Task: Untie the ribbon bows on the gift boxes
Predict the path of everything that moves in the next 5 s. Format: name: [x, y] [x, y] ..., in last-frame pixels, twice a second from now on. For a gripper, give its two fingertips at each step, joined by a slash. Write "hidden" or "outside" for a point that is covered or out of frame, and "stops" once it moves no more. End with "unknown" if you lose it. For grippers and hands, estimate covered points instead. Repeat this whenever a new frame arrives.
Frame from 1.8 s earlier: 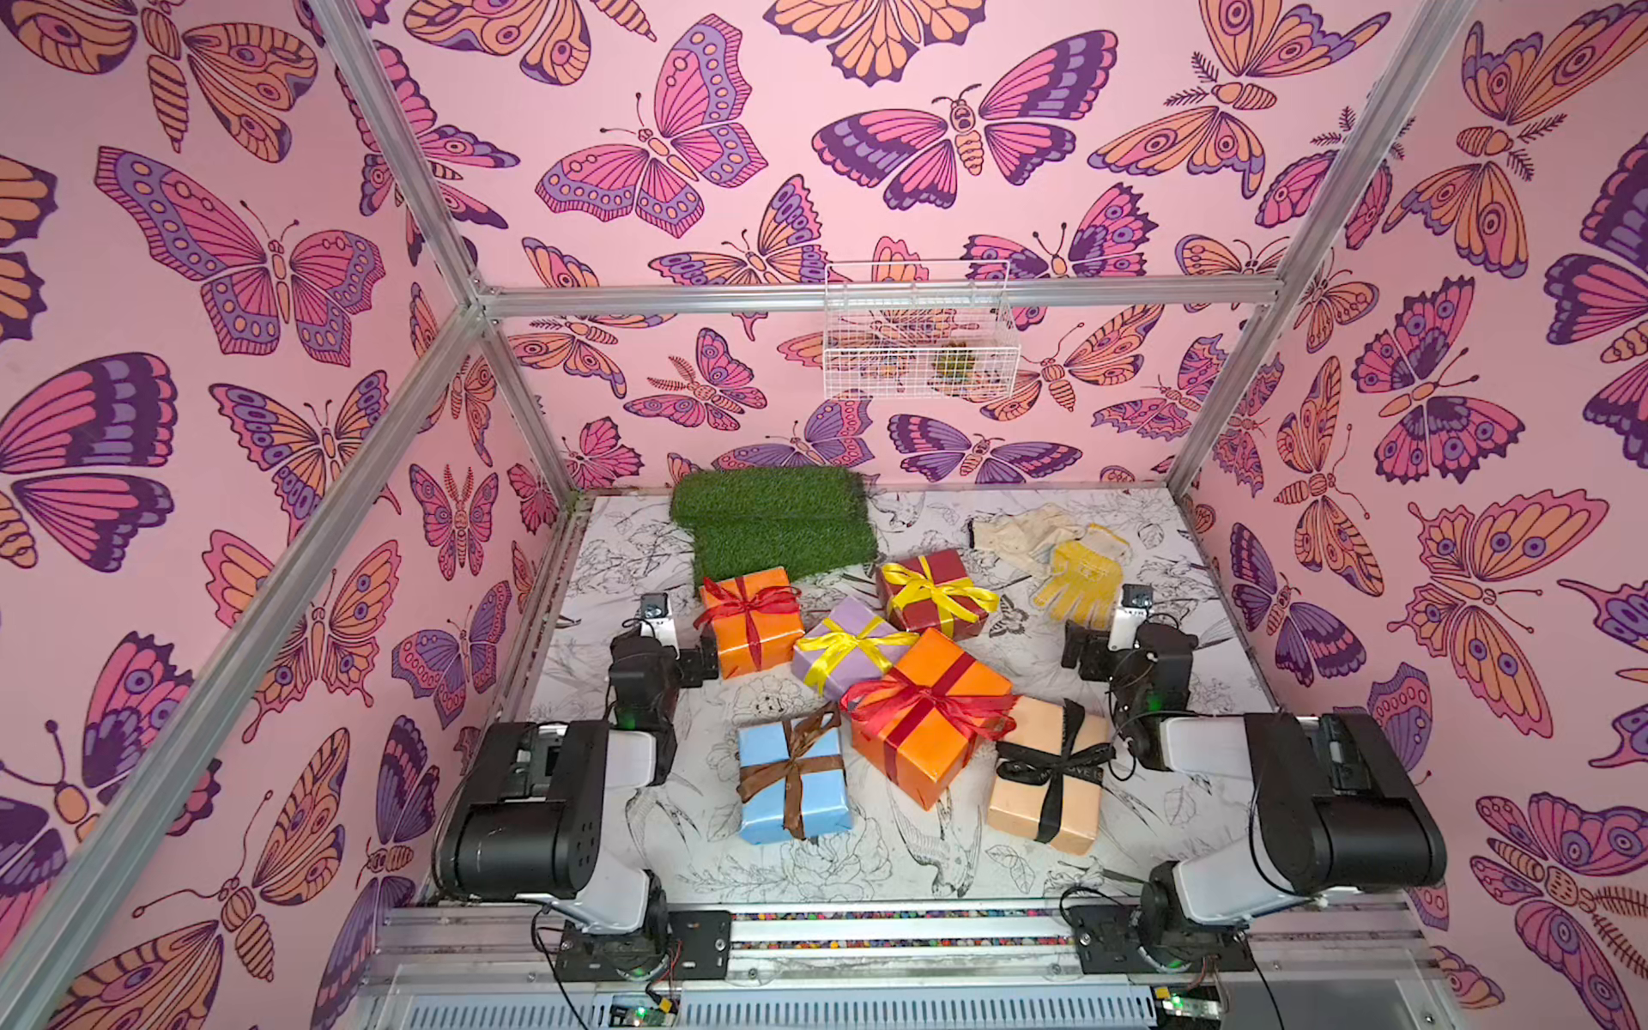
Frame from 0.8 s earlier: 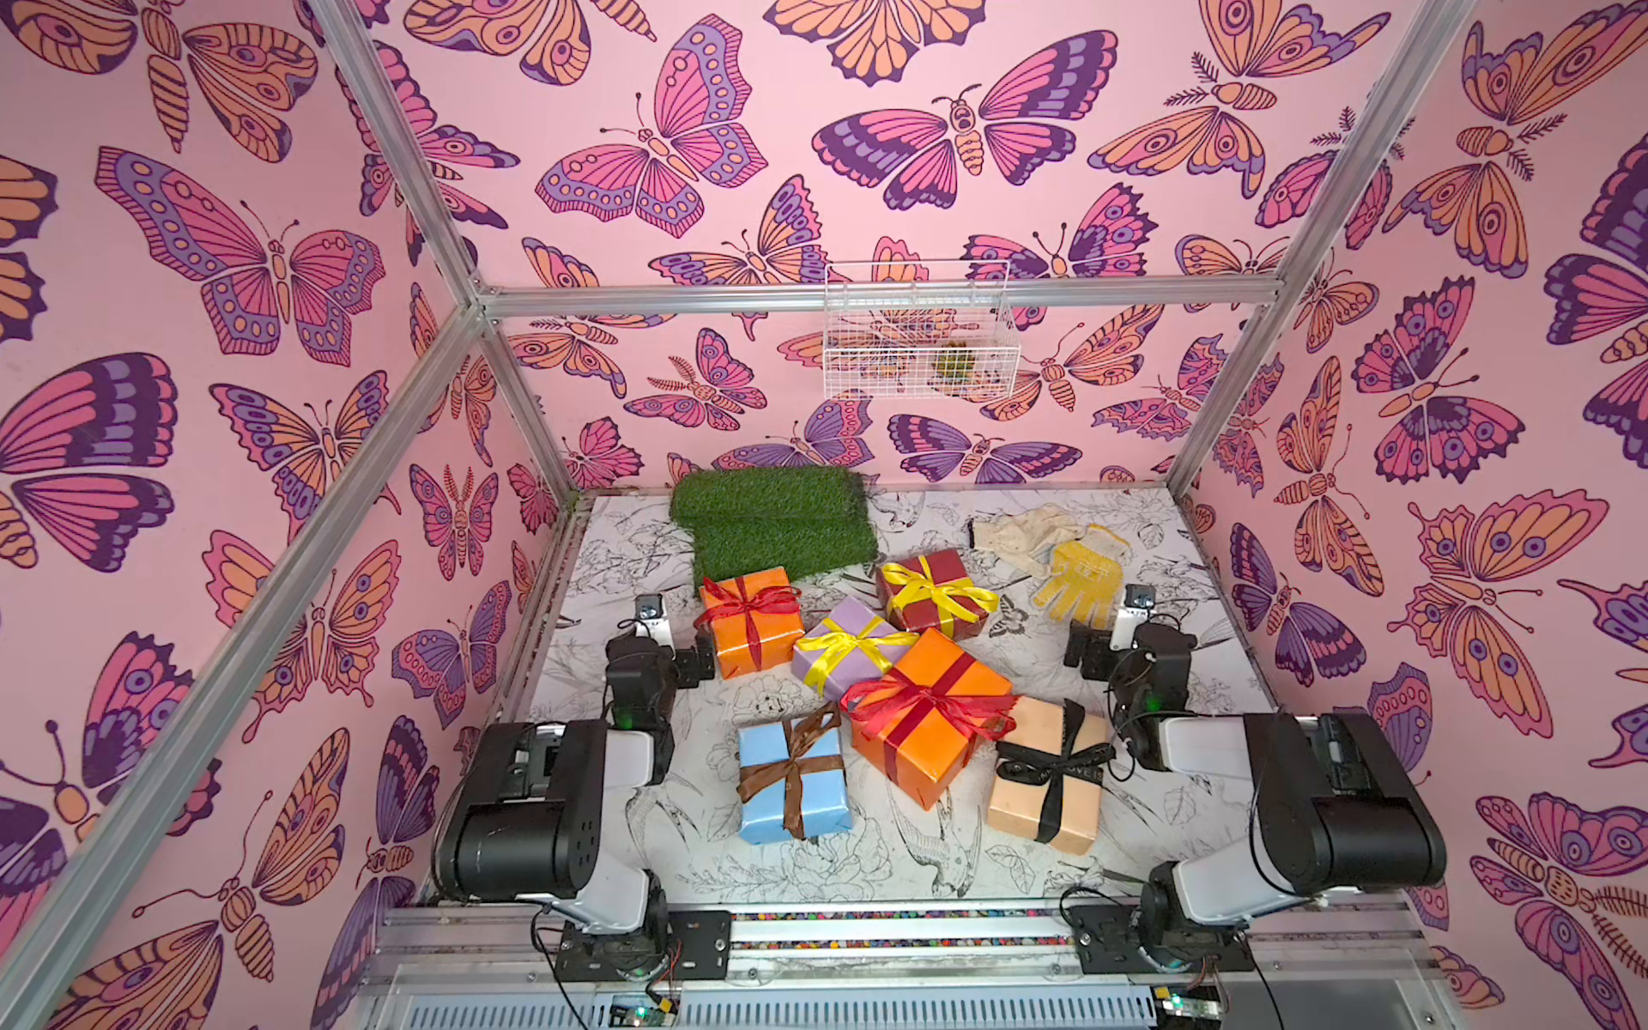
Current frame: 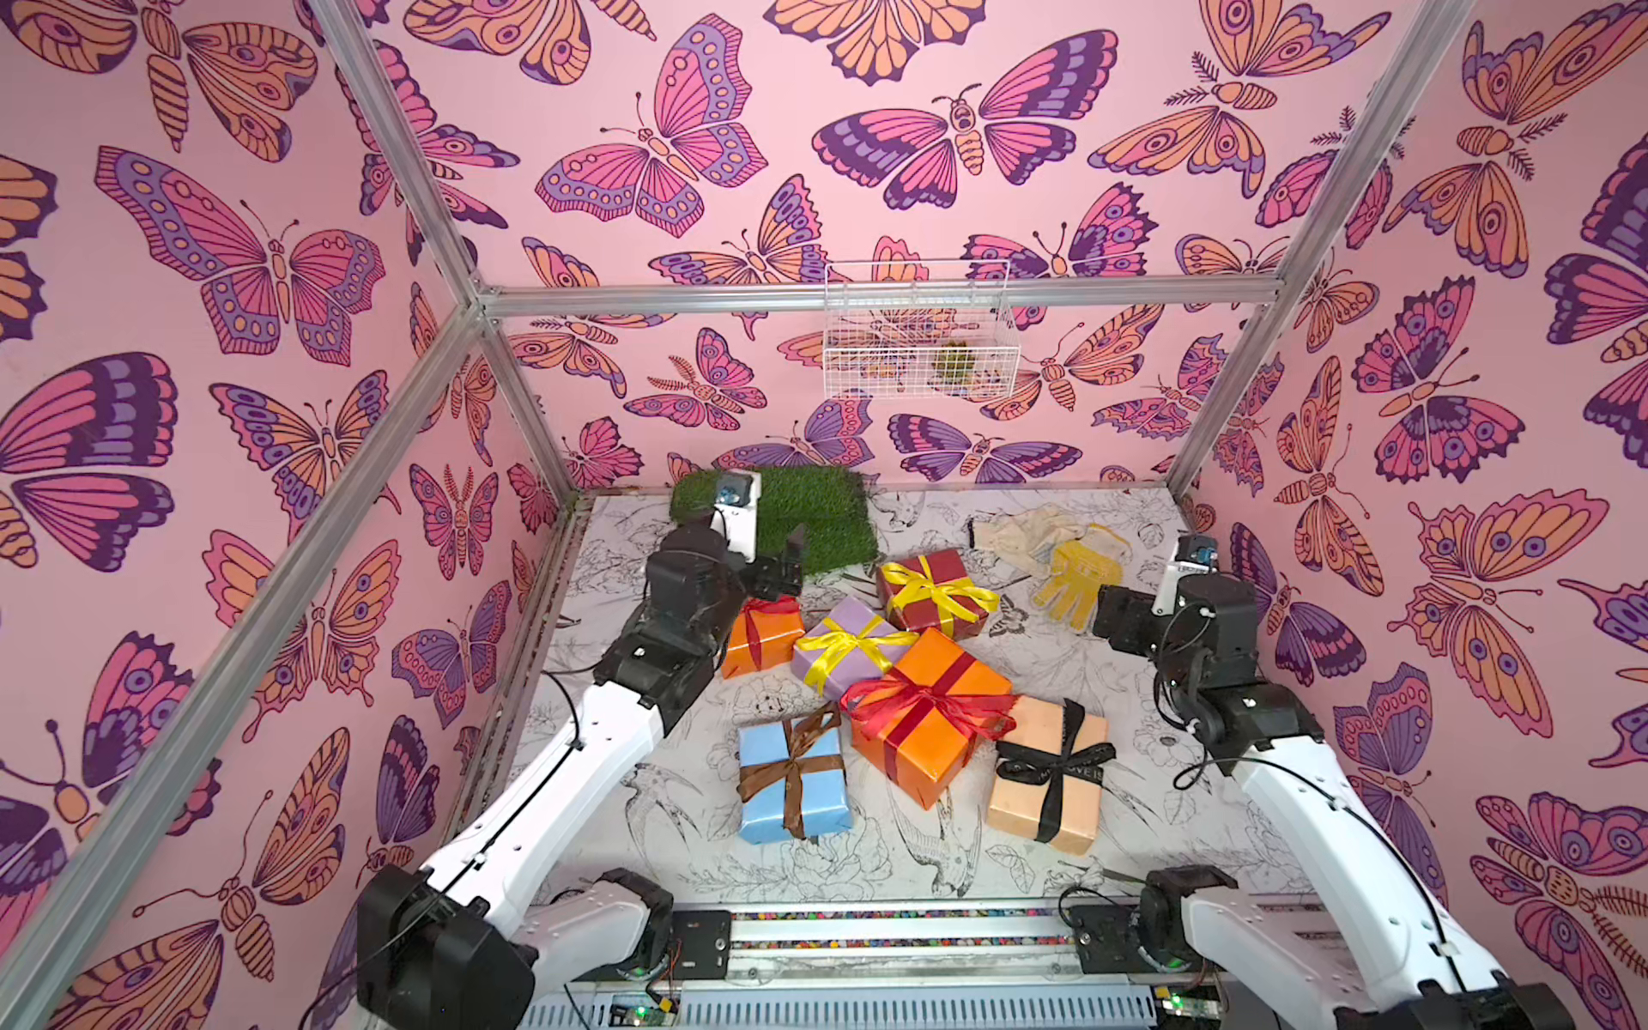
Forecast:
black ribbon: [1056, 765] [1056, 765] [1056, 765] [1056, 765] [1056, 765] [1056, 765] [1066, 749] [1070, 748] [1074, 747] [1076, 744] [1079, 734]
robot's left gripper: [733, 512]/[805, 528] [895, 590]/[950, 639] [950, 644]/[994, 697] [1006, 679]/[1039, 729] [1016, 693]/[1048, 743] [1018, 697]/[1049, 745] [1024, 689]/[1057, 734] [1025, 695]/[1057, 741] [1029, 704]/[1060, 751] [1023, 715]/[1053, 762] [1018, 717]/[1048, 765]
robot's right gripper: [1101, 586]/[1161, 600] [1075, 664]/[1115, 673] [1058, 714]/[1078, 721] [1061, 715]/[1075, 720] [1066, 716]/[1082, 722] [1067, 714]/[1067, 715] [1074, 691]/[1075, 692] [1081, 669]/[1081, 669] [1086, 619]/[1087, 619] [1086, 605]/[1086, 605] [1098, 567]/[1099, 567]

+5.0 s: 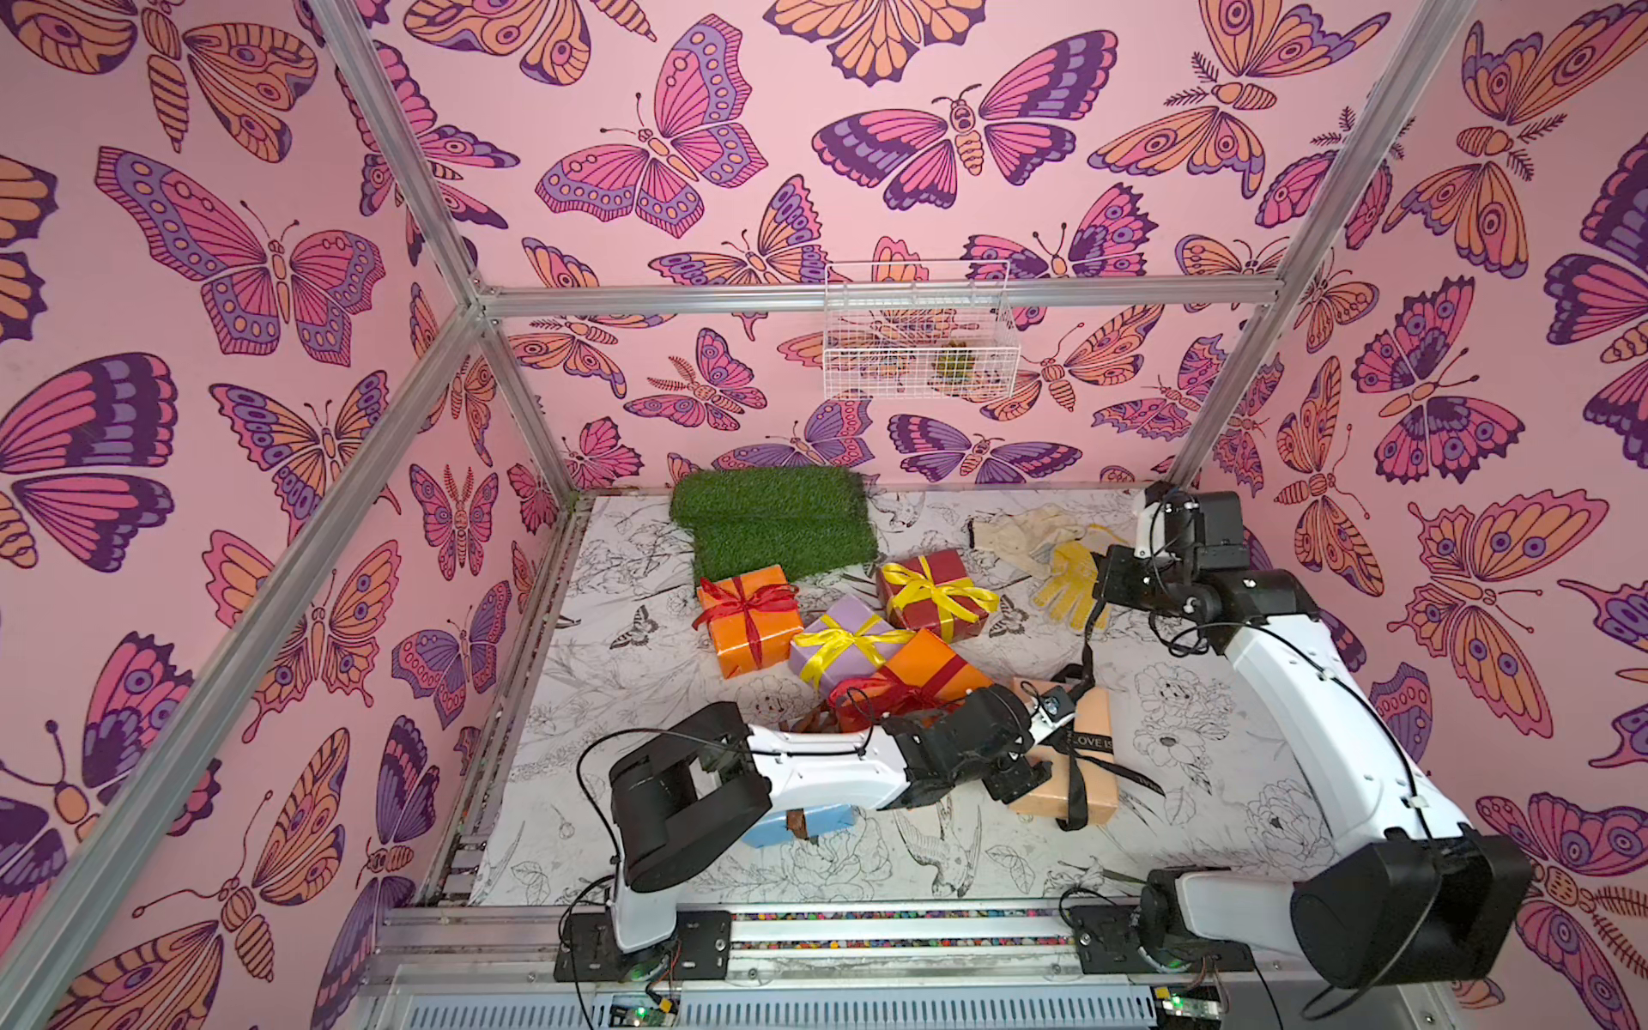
black ribbon: [1079, 734] [1092, 732] [1116, 757] [1125, 770] stops
large orange gift box: [917, 711] [917, 709] [917, 708] [917, 708] [915, 707] [912, 706] [909, 706] [909, 706] [909, 704] [901, 697] [892, 688]
robot's left gripper: [1018, 717]/[1048, 765] [1024, 722]/[1053, 770] [1020, 729]/[1049, 776] [1019, 729]/[1049, 775] [1015, 737]/[1044, 785] [1017, 738]/[1045, 783] [1008, 743]/[1037, 785] [1013, 754]/[1039, 803] [1008, 760]/[1034, 807] [994, 738]/[1027, 779] [978, 705]/[1015, 737]
robot's right gripper: [1098, 567]/[1099, 567] [1139, 559]/[1139, 559] [1176, 601]/[1203, 608] [1096, 652]/[1116, 657] [1065, 720]/[1086, 724] [1066, 733]/[1092, 736] [1039, 705]/[1075, 705] [1025, 715]/[1056, 710] stops

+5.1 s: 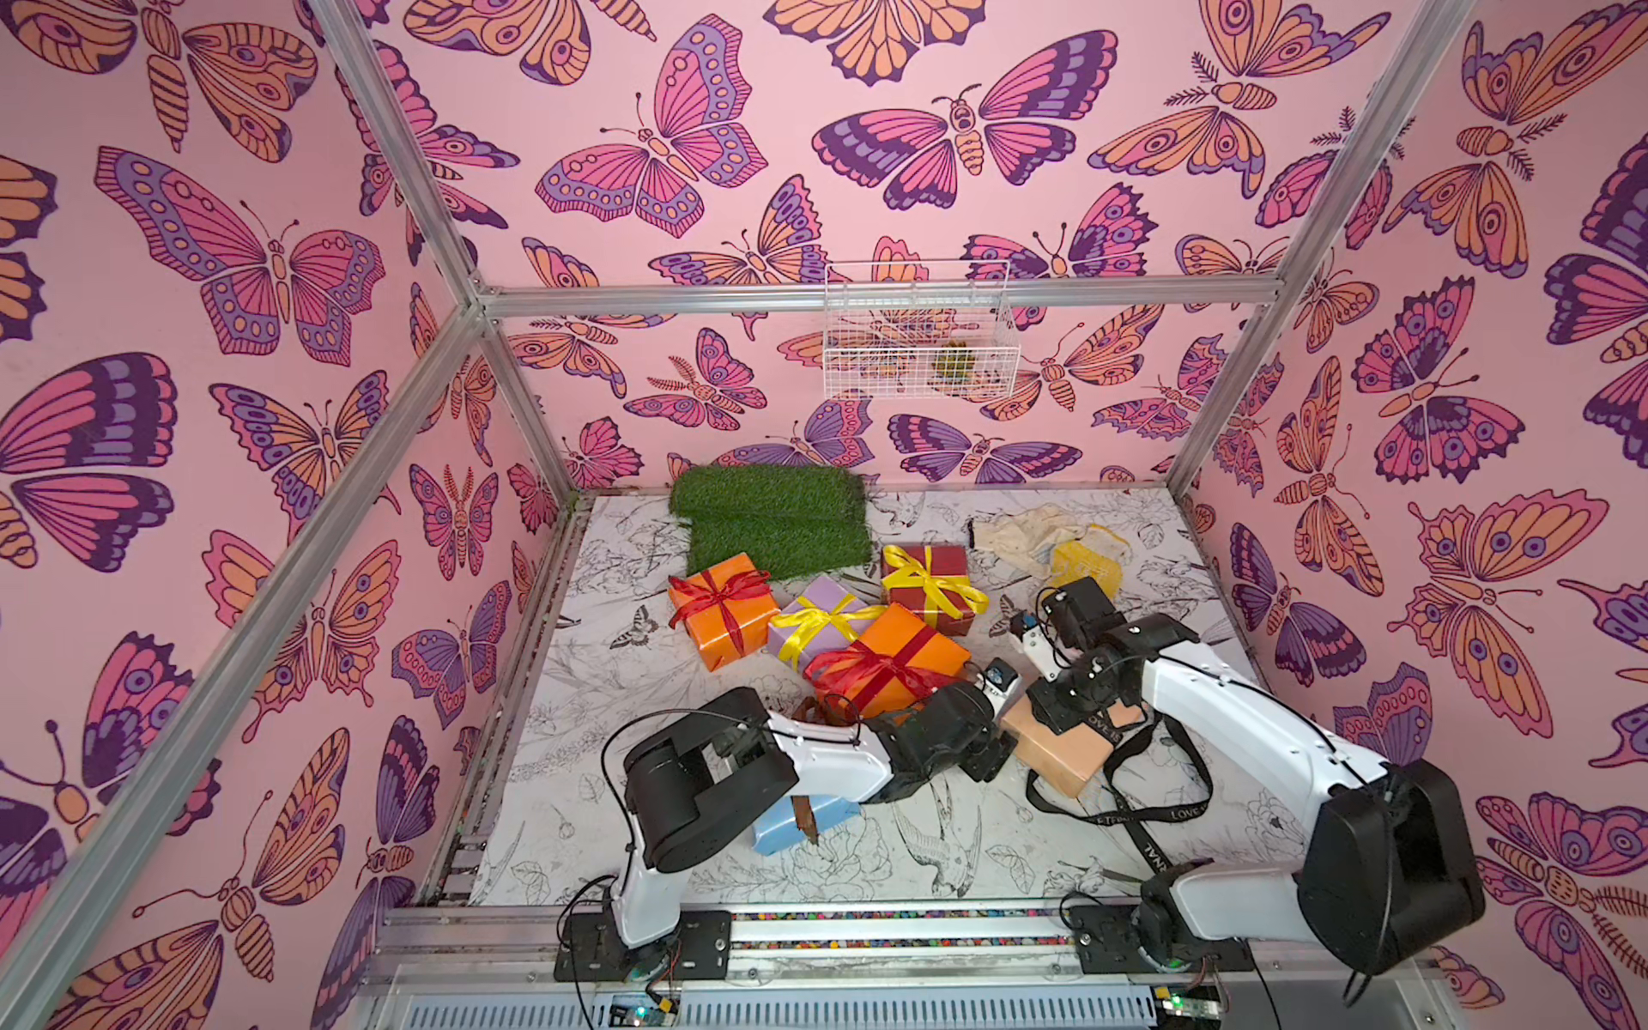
black ribbon: [1123, 770] [1123, 770] [1123, 770] [1123, 770] [1123, 770] [1120, 769] [1118, 766] [1099, 742] [1077, 711] [1077, 650] [1121, 573]
robot's right gripper: [1031, 712]/[1054, 698] [1046, 695]/[1066, 686] [1046, 698]/[1066, 691] [1045, 696]/[1060, 691] [1046, 695]/[1053, 692] [1041, 699]/[1042, 699] [1050, 656]/[1050, 655] [1075, 603]/[1076, 602] [1094, 551]/[1095, 551] [1132, 429]/[1132, 429] [1260, 287]/[1260, 287]

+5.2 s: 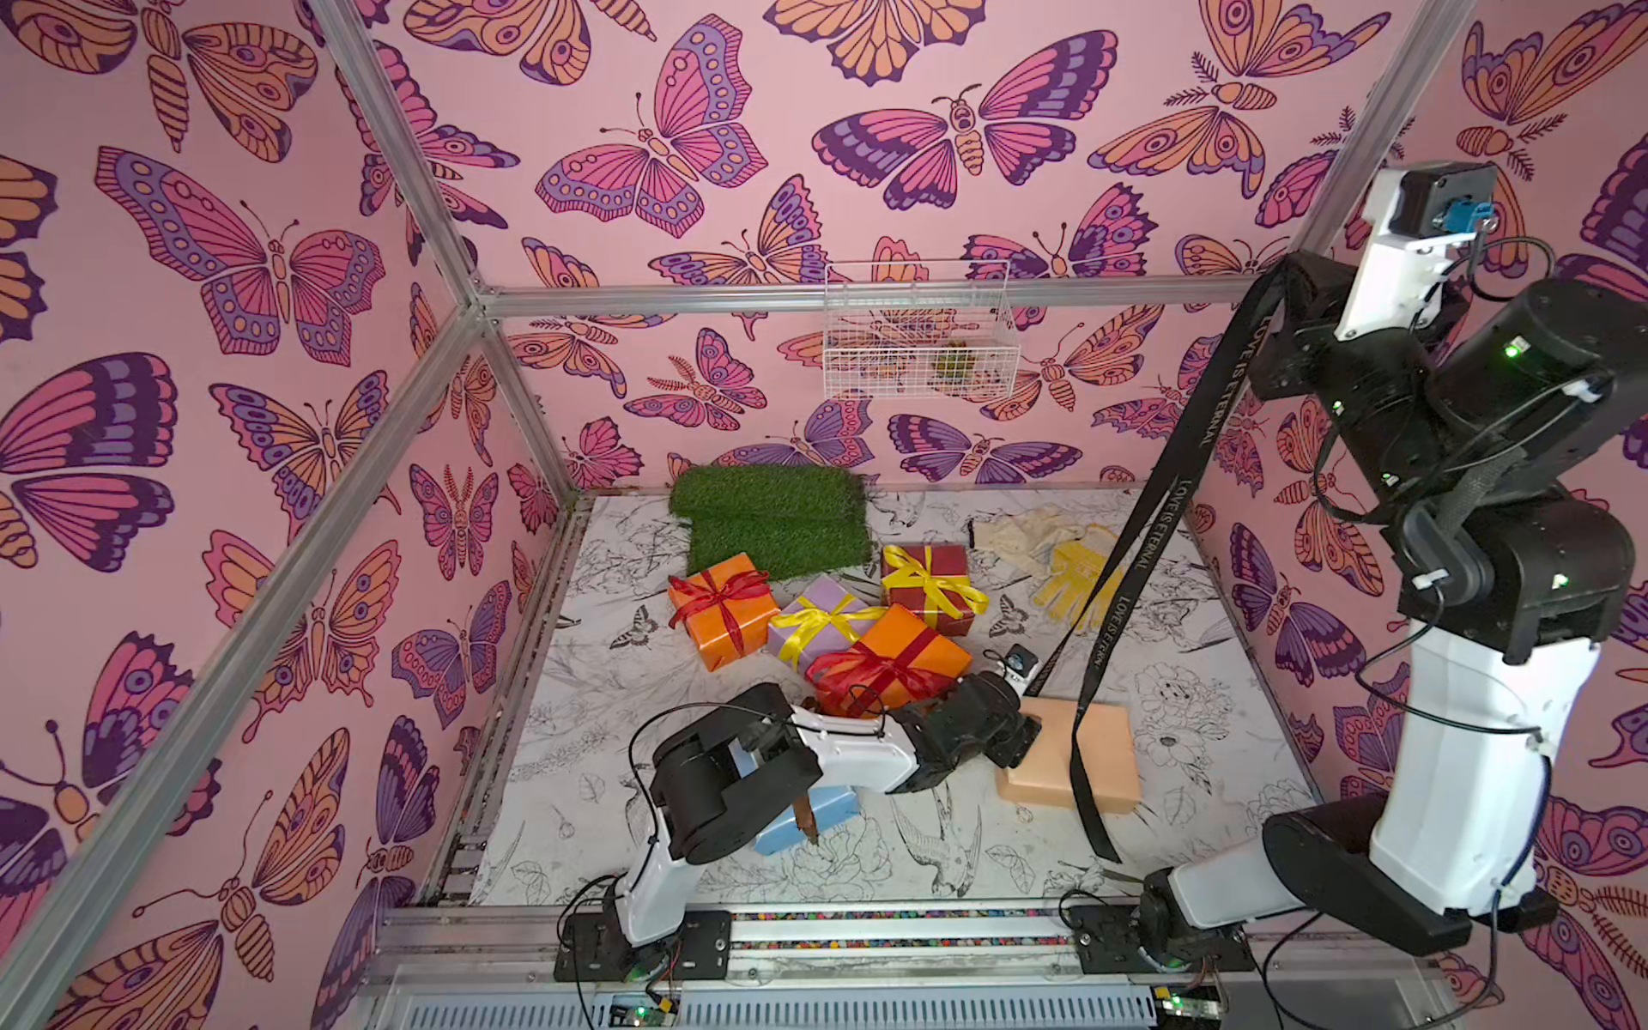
black ribbon: [1148, 536] [1203, 585] [1172, 659] [1161, 672] stops
robot's left gripper: [998, 692]/[1038, 722] [998, 692]/[1037, 722] [1001, 689]/[1040, 720] [1000, 689]/[1040, 720] [999, 689]/[1039, 720] [996, 679]/[1037, 714] [993, 700]/[1033, 736] [1009, 718]/[1042, 744] [1026, 696]/[1052, 714] [1011, 667]/[1045, 689] [963, 546]/[1016, 574]
robot's right gripper: [1300, 249]/[1301, 248] [1413, 333]/[1413, 333] [1247, 489]/[1248, 489] [1185, 539]/[1185, 539] [1116, 535]/[1158, 546] [1086, 649]/[1127, 660] [1077, 682]/[1143, 702] [1066, 703]/[1117, 727] [1061, 681]/[1102, 705] [1064, 651]/[1101, 673] [1026, 631]/[1058, 640]

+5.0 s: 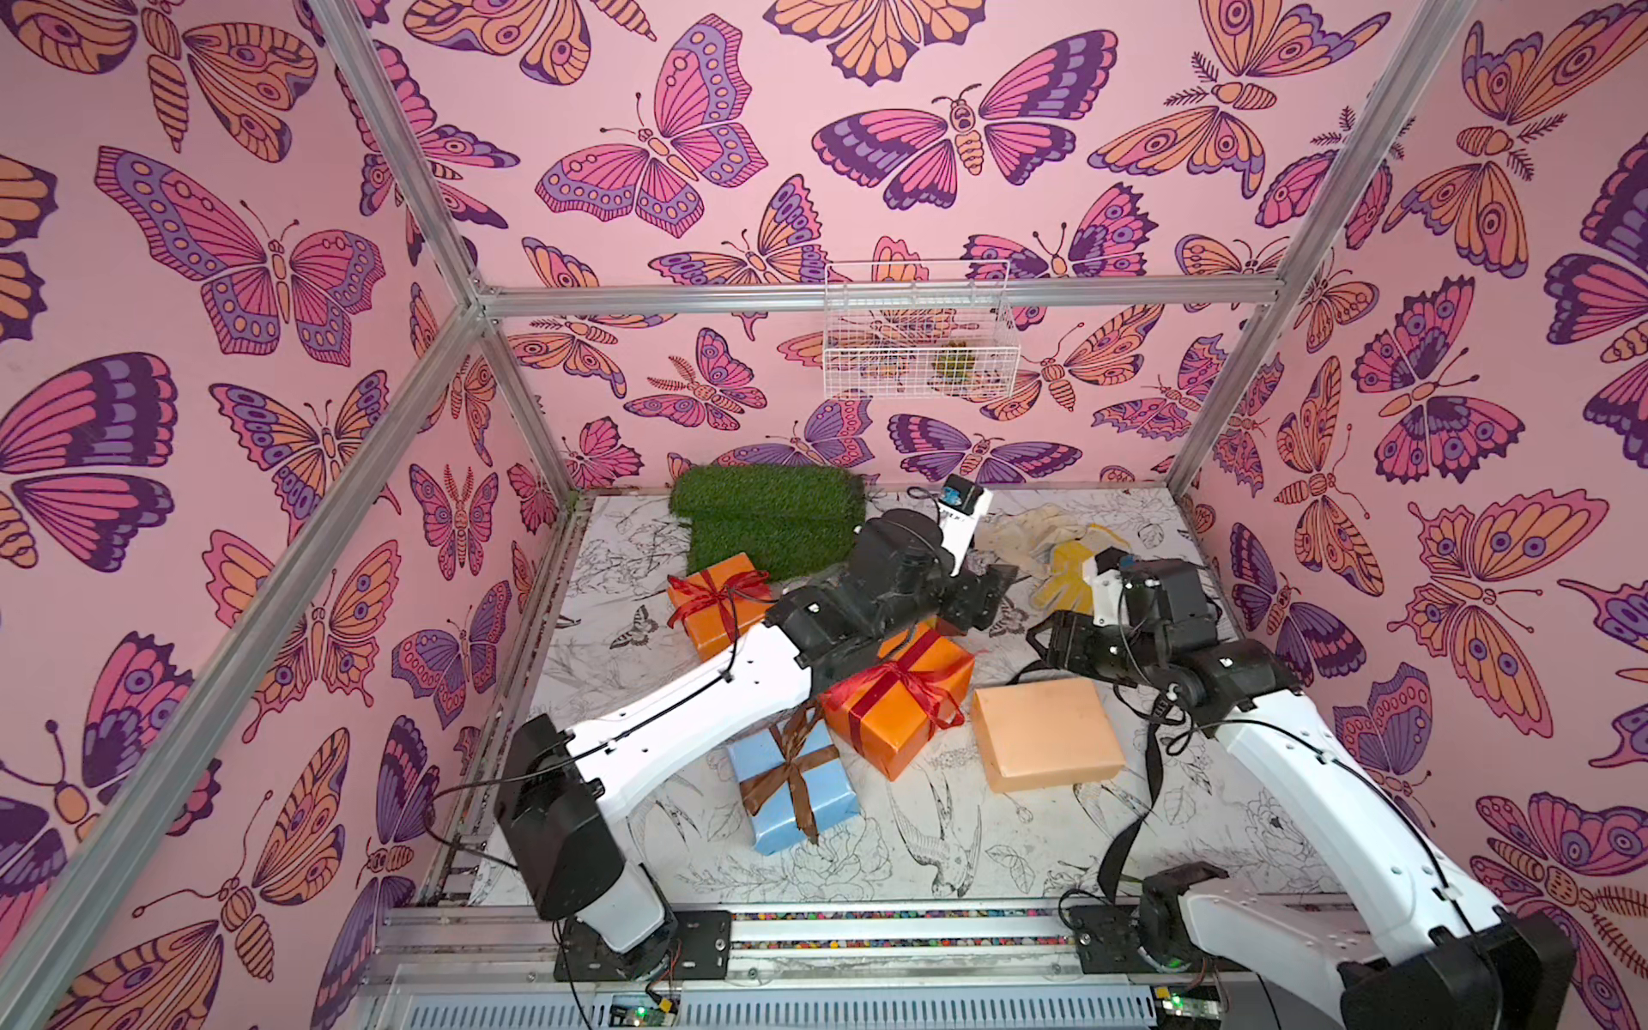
red ribbon: [894, 680] [894, 680] [894, 680] [894, 680] [894, 680] [894, 680] [894, 677] [917, 666] [936, 657] [949, 650] [958, 645]
robot's left gripper: [963, 546]/[1016, 574] [831, 598]/[878, 615] [840, 603]/[884, 619] [845, 610]/[888, 626] [850, 609]/[891, 623] stops
robot's right gripper: [1026, 631]/[1058, 640] [951, 643]/[973, 647] [956, 694]/[977, 699] [962, 674]/[980, 680] [953, 675]/[966, 680] [957, 677]/[964, 680] [965, 679]/[965, 679] [990, 597]/[990, 597] [1018, 539]/[1018, 539] [1060, 465]/[1060, 465] [1087, 447]/[1087, 447]

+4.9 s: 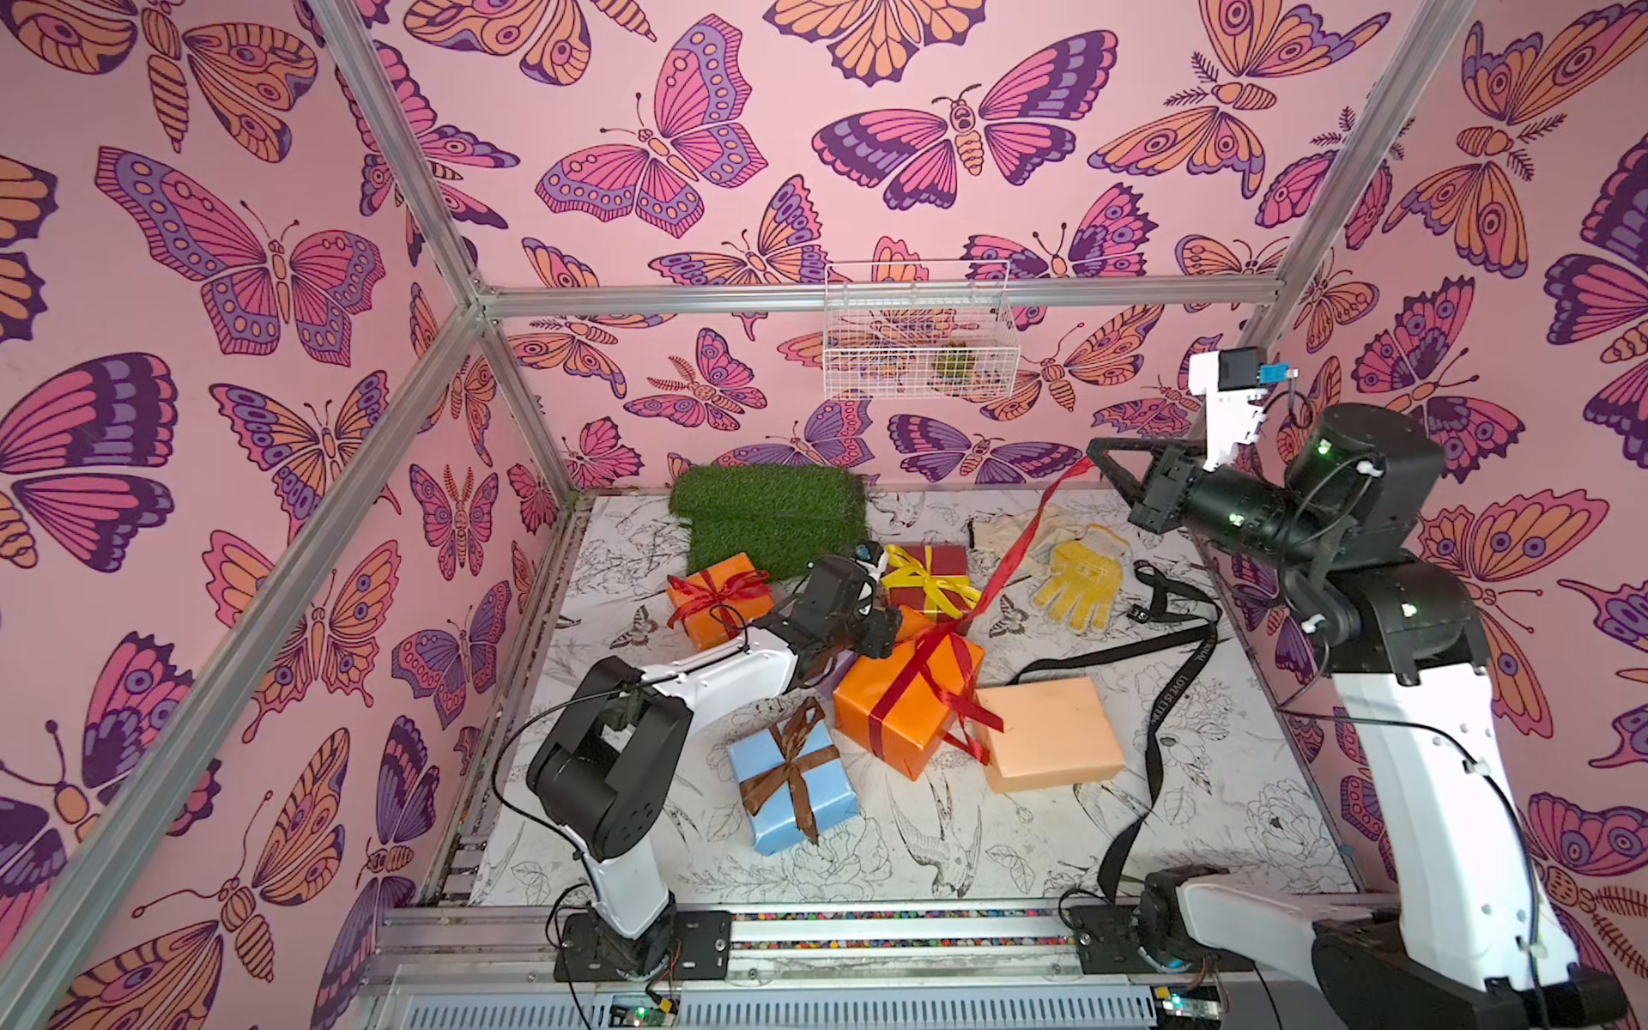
red ribbon: [958, 644] [960, 649] [958, 649] [949, 657] [941, 664] [932, 672] stops
robot's left gripper: [861, 608]/[901, 622] [857, 609]/[898, 624] [843, 598]/[889, 615] [866, 671]/[905, 698] [851, 663]/[893, 687] [841, 653]/[882, 675] stops
robot's right gripper: [1093, 441]/[1093, 441] [1072, 455]/[1072, 455] [1076, 433]/[1076, 433] [1105, 452]/[1105, 452] [1013, 511]/[1051, 514] [940, 643]/[963, 644] [900, 674]/[919, 677] [901, 678]/[922, 681] [896, 670]/[915, 674] [890, 663]/[905, 667] [887, 658]/[890, 658]

